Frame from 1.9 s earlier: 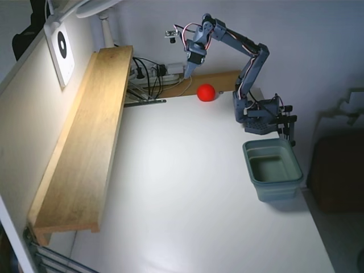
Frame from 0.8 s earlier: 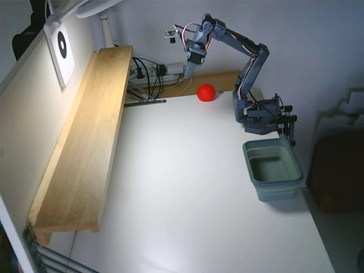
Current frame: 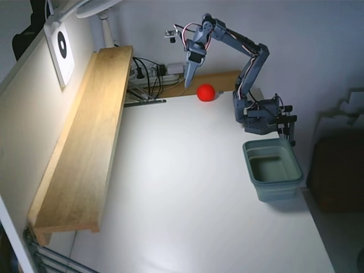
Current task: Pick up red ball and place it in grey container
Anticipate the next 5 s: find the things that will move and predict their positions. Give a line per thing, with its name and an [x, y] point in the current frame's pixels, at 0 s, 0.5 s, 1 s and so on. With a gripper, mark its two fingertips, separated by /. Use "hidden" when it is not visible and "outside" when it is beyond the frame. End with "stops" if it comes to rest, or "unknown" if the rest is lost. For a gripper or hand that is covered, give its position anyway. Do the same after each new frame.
gripper: [185, 78]/[184, 89] [190, 69]/[181, 79] [204, 59]/[188, 67] [218, 54]/[198, 59] [218, 54]/[199, 59] [215, 55]/[196, 61] [213, 55]/[193, 60] [212, 62]/[193, 67] [214, 73]/[195, 79] [214, 82]/[196, 88] [214, 83]/[196, 89]

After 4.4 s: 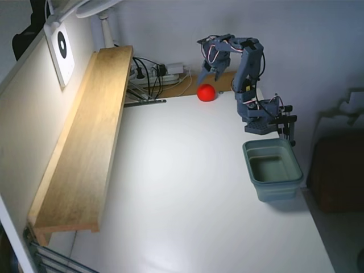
red ball: [206, 93] [206, 93] [206, 93] [206, 93] [206, 93] [206, 93] [206, 93] [206, 93] [206, 92] [207, 92] [208, 85]
gripper: [215, 82]/[196, 87] [214, 83]/[196, 89] [214, 85]/[196, 91] [213, 84]/[194, 90] [213, 85]/[194, 91] [211, 84]/[193, 89] [211, 85]/[192, 91] [211, 91]/[193, 96] [211, 94]/[197, 98] [210, 94]/[198, 98] [212, 90]/[200, 94]

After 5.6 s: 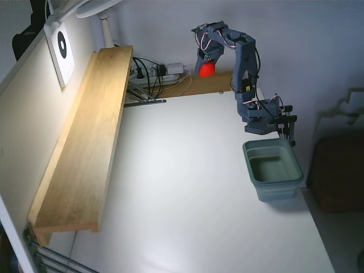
red ball: [206, 68] [204, 56] [192, 60] [177, 70] [168, 86] [176, 103] [201, 115] [222, 121] [237, 122] [253, 123] [262, 132]
gripper: [209, 71]/[197, 75] [208, 58]/[195, 62] [200, 60]/[188, 65] [177, 73]/[168, 79] [164, 89]/[161, 97] [167, 107]/[172, 115] [188, 123]/[202, 129] [228, 133]/[248, 136] [238, 134]/[259, 136] [249, 135]/[271, 135] [250, 134]/[276, 134]

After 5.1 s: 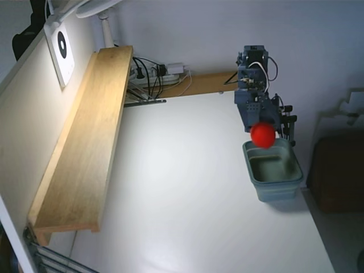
red ball: [263, 135] [262, 162] stops
gripper: [250, 133]/[280, 133] [250, 133]/[281, 133] [250, 133]/[281, 133] [250, 133]/[281, 133] [238, 133]/[266, 134] [212, 123]/[231, 127] [189, 107]/[197, 111] [181, 92]/[183, 94] [182, 81]/[182, 82] [184, 77]/[184, 77] [184, 77]/[184, 77]

